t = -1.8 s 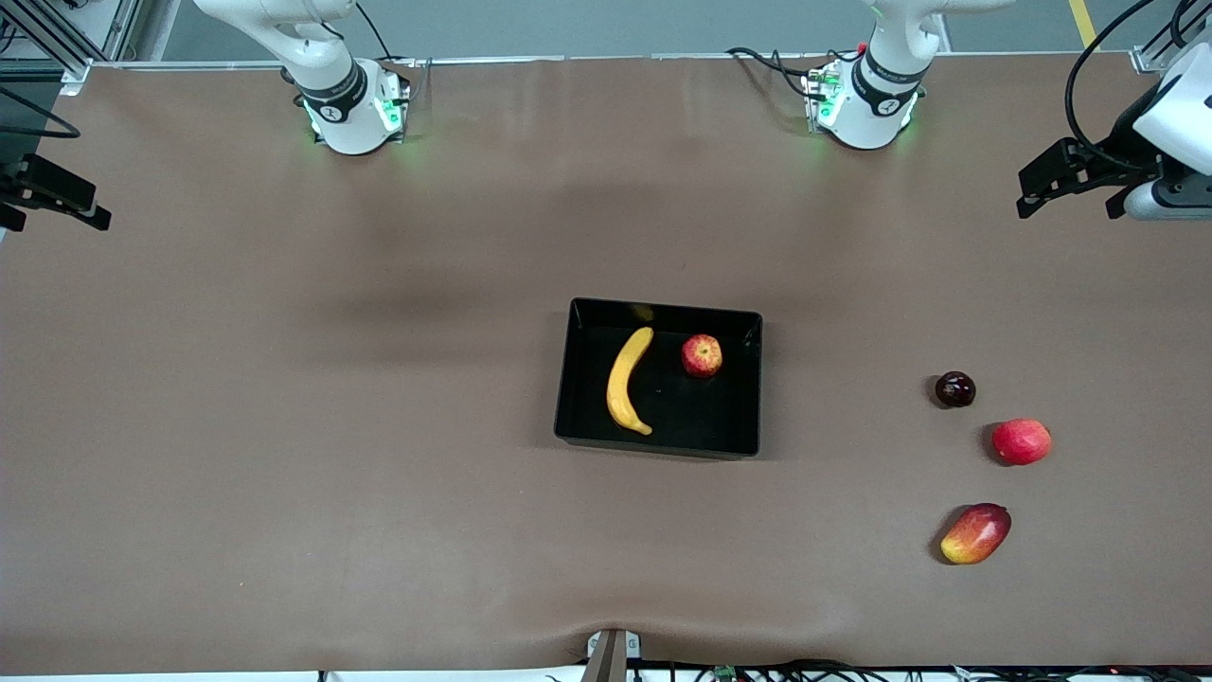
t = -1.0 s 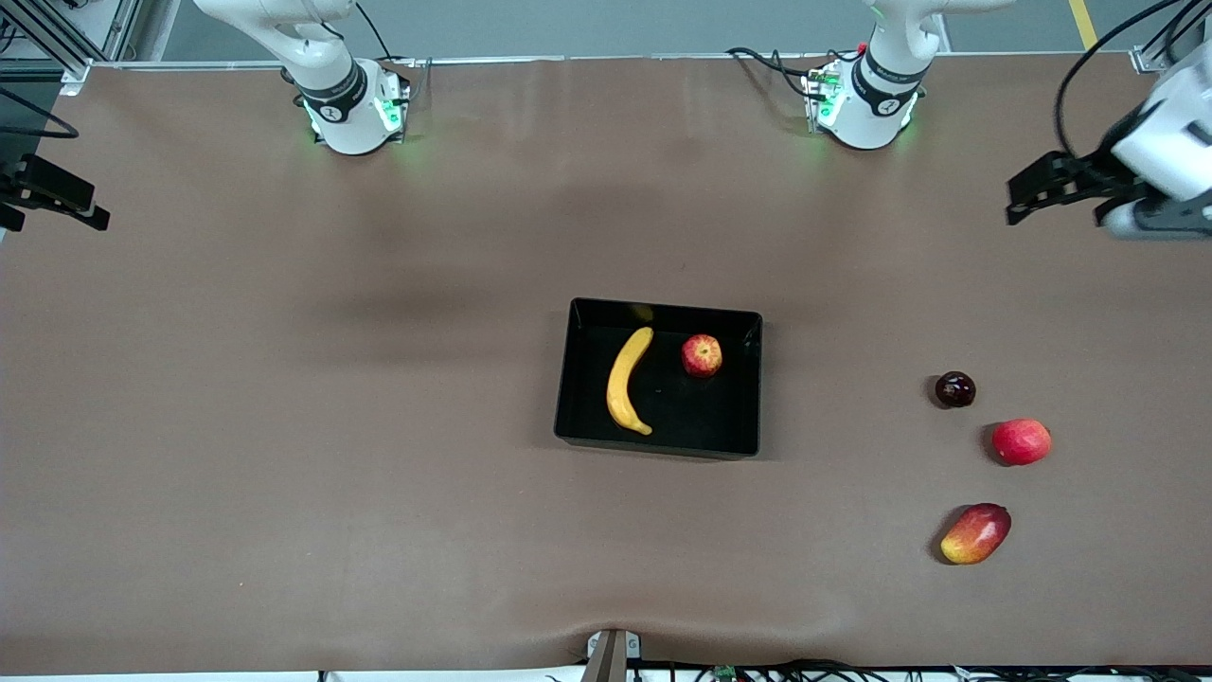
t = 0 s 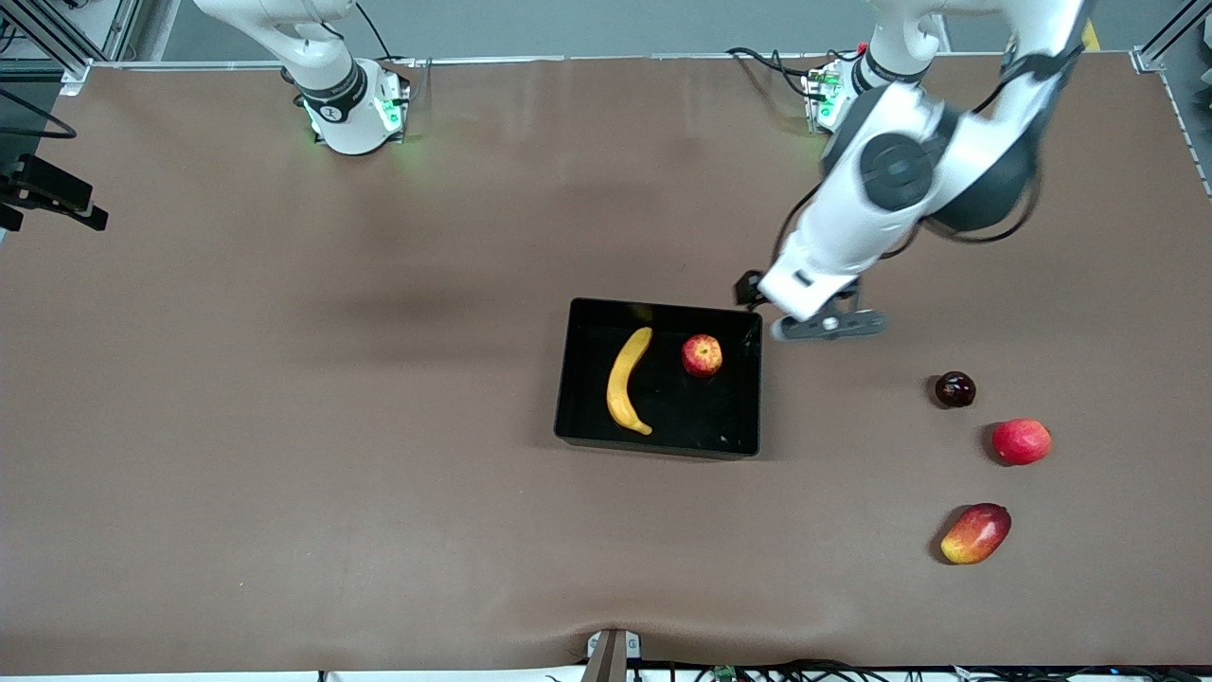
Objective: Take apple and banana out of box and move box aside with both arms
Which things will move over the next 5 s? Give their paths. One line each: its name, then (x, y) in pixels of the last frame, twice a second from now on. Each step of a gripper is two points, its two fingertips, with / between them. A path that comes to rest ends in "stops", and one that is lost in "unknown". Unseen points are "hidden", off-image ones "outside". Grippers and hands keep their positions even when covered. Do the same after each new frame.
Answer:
red-yellow apple: (703, 354) (703, 354) (703, 354) (703, 354) (718, 371) (817, 410) (877, 431) (914, 443) (951, 455) stops
robot's left gripper: (748, 307)/(807, 303) (693, 341)/(744, 331) (684, 359)/(731, 344) (677, 361)/(714, 348) (694, 376)/(729, 362) (794, 408)/(834, 395) (891, 427)/(931, 420) (924, 445)/(961, 439) (935, 454)/(972, 448) (931, 459)/(981, 451) (915, 456)/(972, 451)
robot's right gripper: (24, 224)/(103, 223) (23, 224)/(102, 223) (23, 224)/(102, 223) (22, 224)/(102, 223) (25, 225)/(104, 225) (36, 235)/(113, 234) (39, 236)/(116, 235) (59, 251)/(133, 250) stops

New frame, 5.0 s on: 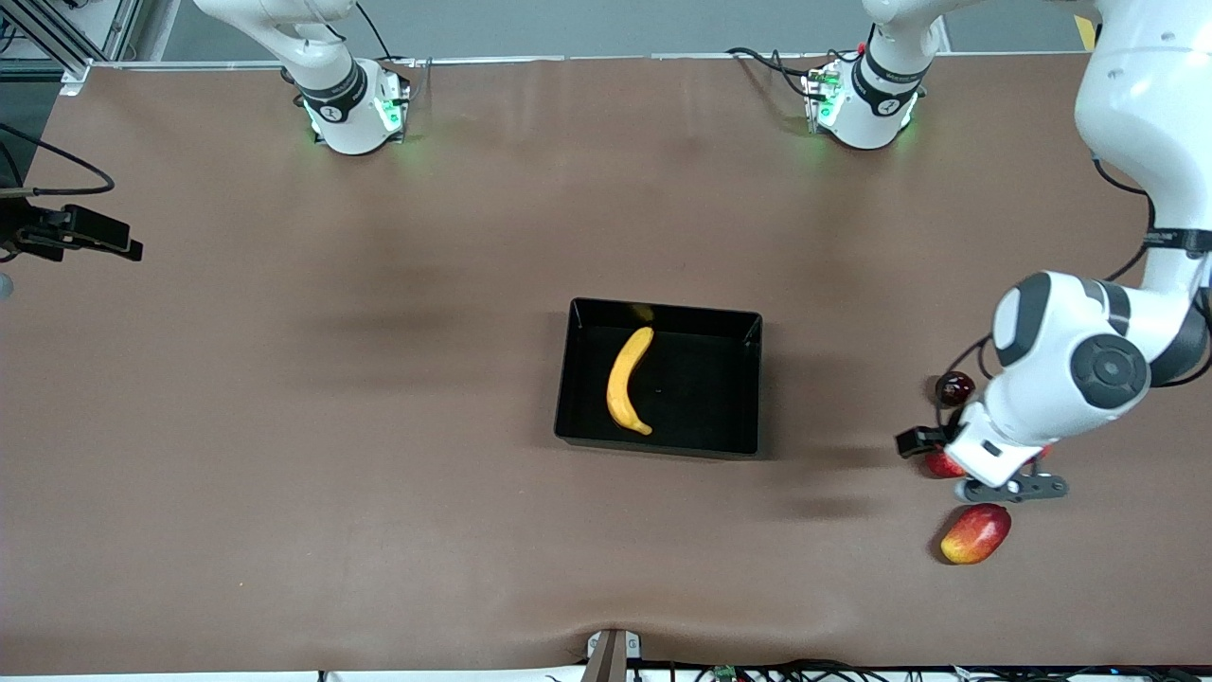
yellow banana: (625, 381) (625, 381) (625, 381) (625, 381) (626, 384) (629, 390) (659, 399) (750, 414) (829, 429) (883, 443) (903, 459)
robot's left gripper: (908, 454)/(965, 450) (767, 416)/(825, 418) (630, 378)/(684, 382) (595, 378)/(644, 385) (597, 386)/(630, 392) (608, 397)/(628, 401) (614, 395)/(636, 398) (679, 404)/(704, 408) (809, 422)/(834, 424) (879, 454)/(901, 452) (883, 477)/(903, 474)
robot's right gripper: (65, 254)/(138, 253) (69, 256)/(141, 256) (70, 257)/(142, 256) (75, 253)/(147, 252) (118, 263)/(185, 257) (166, 281)/(224, 273) (256, 307)/(306, 305) (394, 330)/(449, 333) (488, 358)/(541, 363) (536, 377)/(582, 380) (558, 380)/(569, 380)

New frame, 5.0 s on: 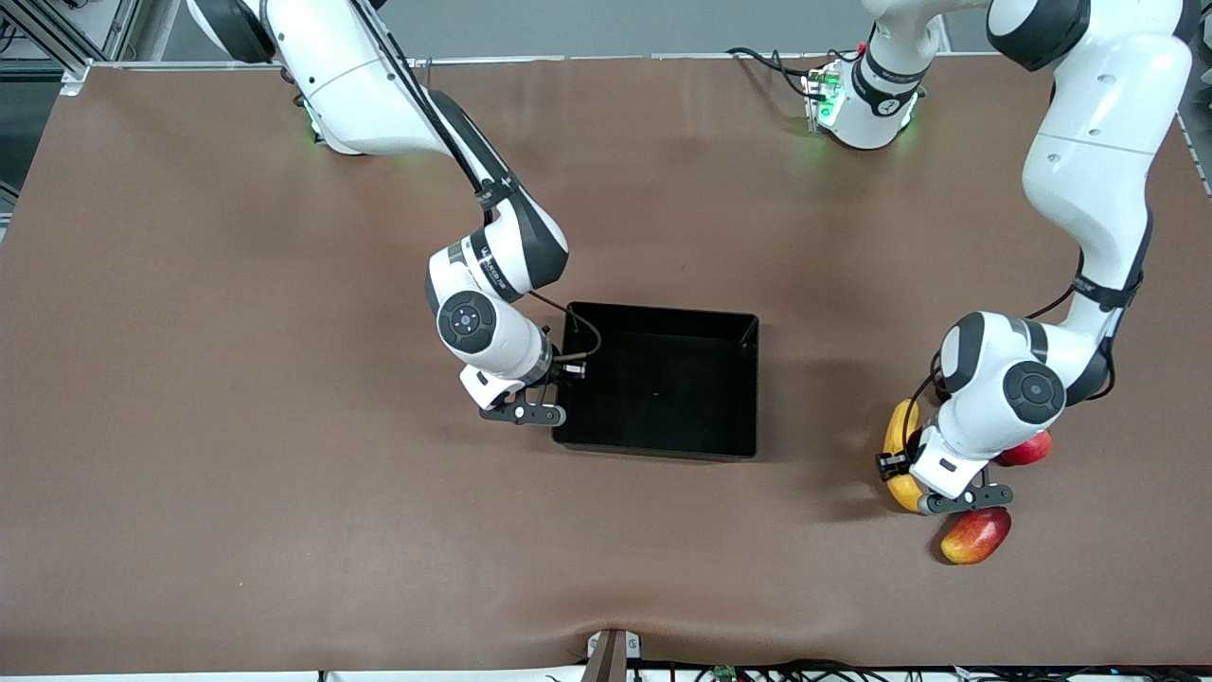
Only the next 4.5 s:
black box: (657, 379) (632, 385) (510, 388) (399, 373) (290, 358) (287, 350) stops
robot's left gripper: (884, 476)/(903, 473) (874, 483)/(903, 478) (904, 455)/(962, 447) (985, 382)/(1062, 374) (1015, 298)/(1099, 285) (1019, 253)/(1103, 245) (1013, 225)/(1095, 218) stops
robot's right gripper: (557, 379)/(569, 380) (535, 382)/(538, 382) (408, 379)/(411, 380) (251, 379)/(254, 380) (196, 362)/(198, 362) (189, 358)/(191, 358) (181, 359)/(207, 356) (110, 423)/(172, 405) (76, 419)/(149, 400) (61, 277)/(139, 265)

